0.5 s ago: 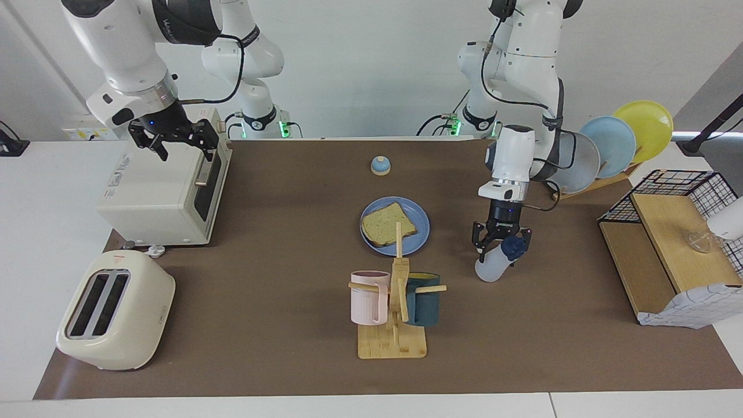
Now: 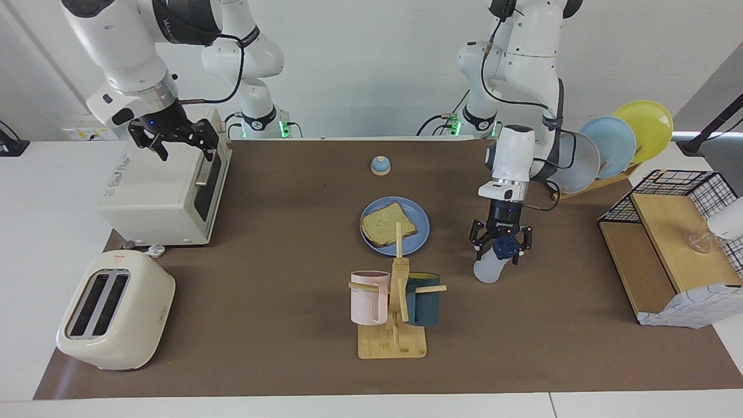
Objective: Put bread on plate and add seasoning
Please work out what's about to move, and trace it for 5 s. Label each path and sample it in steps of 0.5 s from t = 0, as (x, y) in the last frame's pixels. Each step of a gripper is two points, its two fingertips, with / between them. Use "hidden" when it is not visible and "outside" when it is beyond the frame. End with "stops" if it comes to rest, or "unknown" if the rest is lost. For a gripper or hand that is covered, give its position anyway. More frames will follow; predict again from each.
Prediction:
robot's left gripper: (481, 260)/(515, 264) (479, 258)/(511, 261) (469, 240)/(501, 244) (441, 219)/(471, 227) (436, 215)/(468, 223) (443, 205)/(478, 211) (488, 186)/(528, 189) (540, 175)/(580, 175) (545, 159)/(585, 159) (559, 159)/(599, 159) (548, 165)/(587, 165)
robot's right gripper: (167, 158)/(209, 159) (209, 159)/(250, 154) (292, 175)/(327, 162) (322, 198)/(354, 186) (329, 207)/(359, 196) (239, 183)/(276, 176) (203, 157)/(244, 153) (191, 163)/(232, 161) (183, 162)/(225, 161) stops

